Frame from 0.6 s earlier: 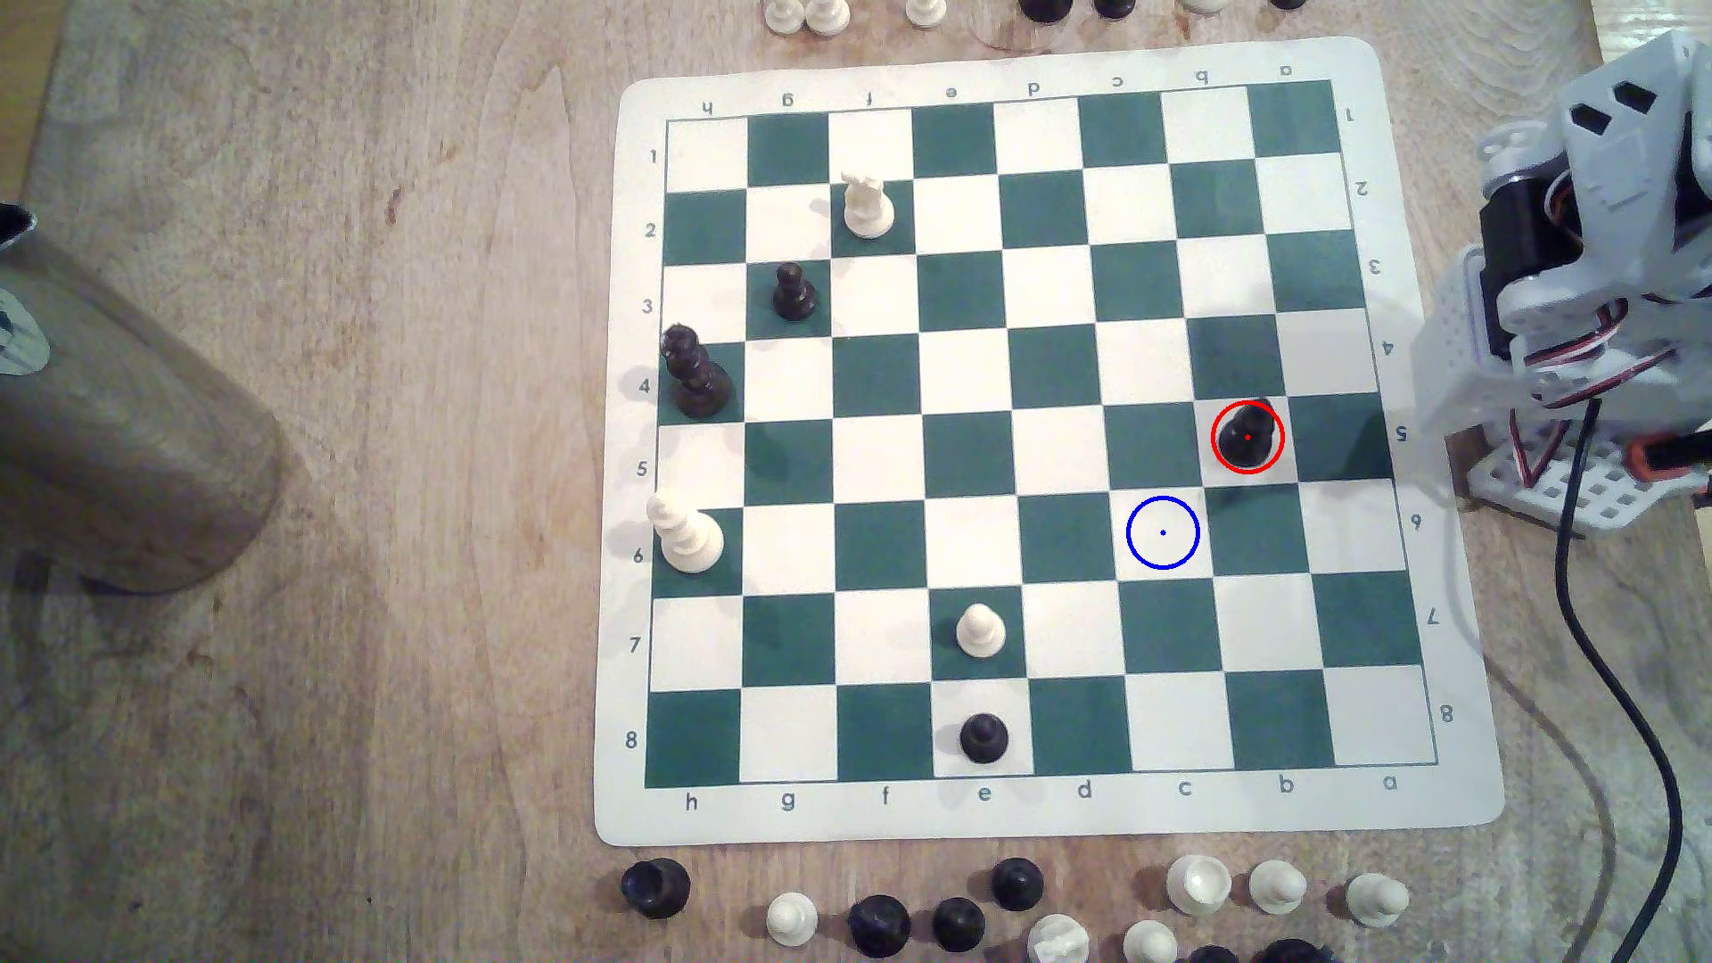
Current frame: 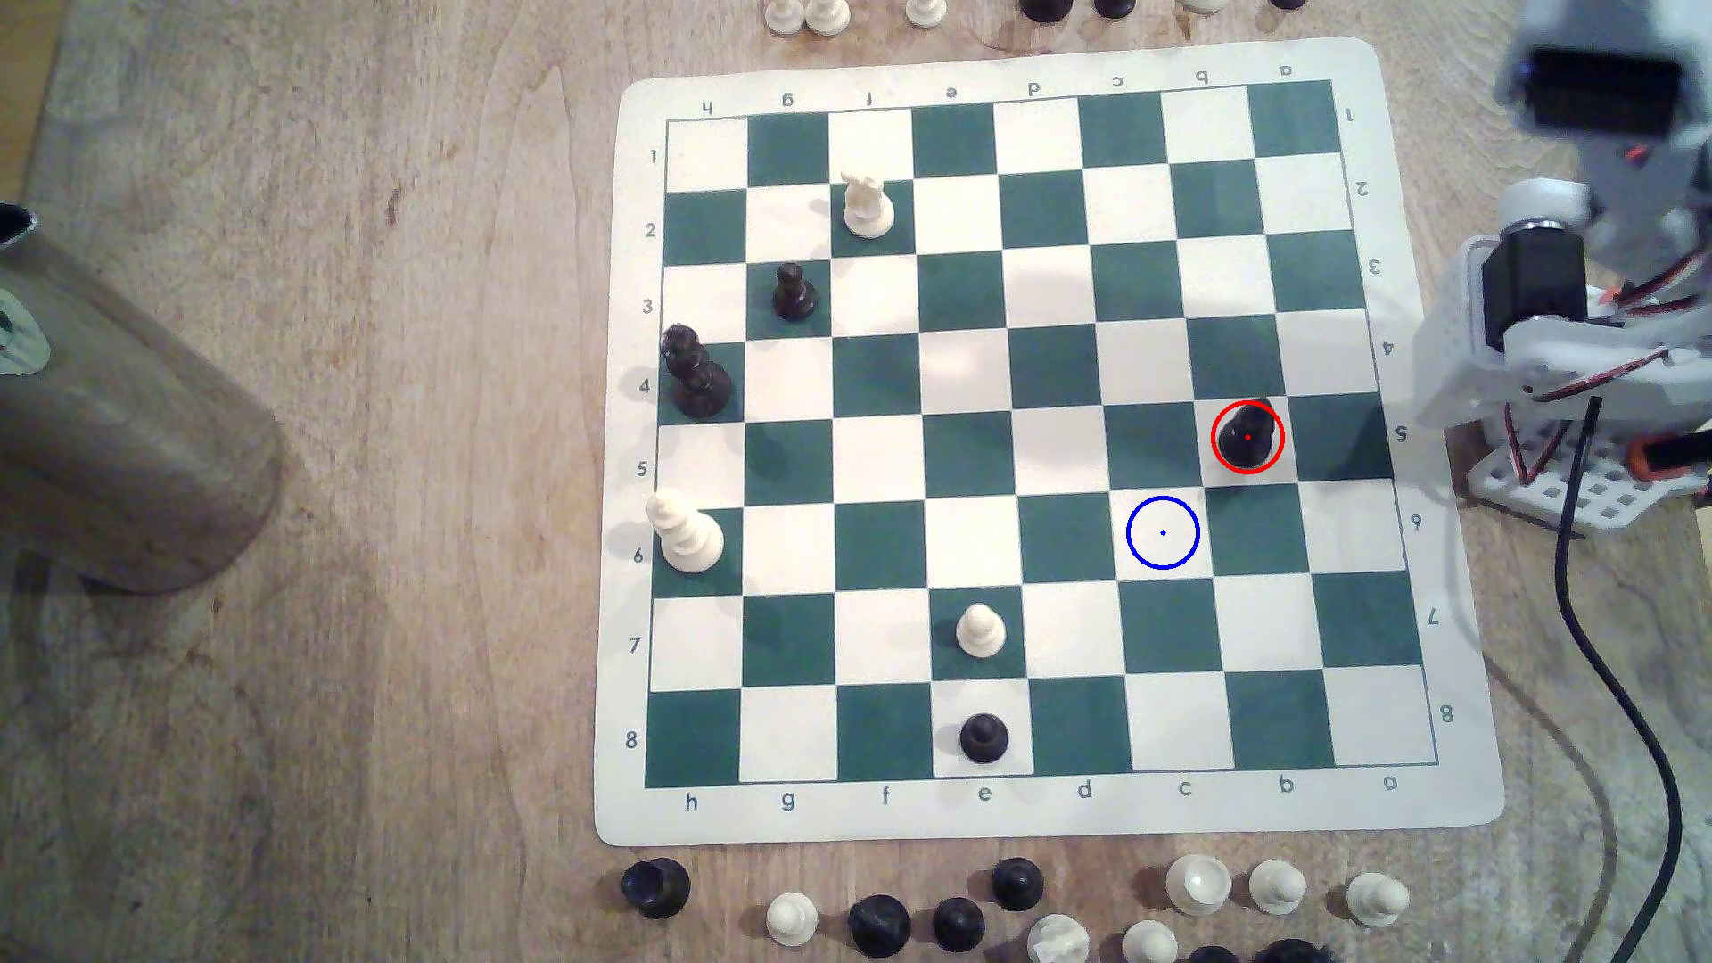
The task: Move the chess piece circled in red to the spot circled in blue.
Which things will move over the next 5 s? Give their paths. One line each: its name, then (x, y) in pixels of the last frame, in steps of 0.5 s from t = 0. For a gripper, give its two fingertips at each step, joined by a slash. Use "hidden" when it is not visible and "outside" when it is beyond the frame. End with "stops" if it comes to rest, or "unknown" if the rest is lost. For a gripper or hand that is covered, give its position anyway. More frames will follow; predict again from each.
gripper: outside outside (1255, 112)/(1253, 126) (1286, 245)/(1283, 287) (1302, 329)/(1305, 382) (1267, 362)/(1272, 407) (1253, 395)/(1261, 445) (1233, 410)/(1240, 458) (1237, 418)/(1243, 452) (1239, 423)/(1242, 441) (1233, 448)/(1239, 467)

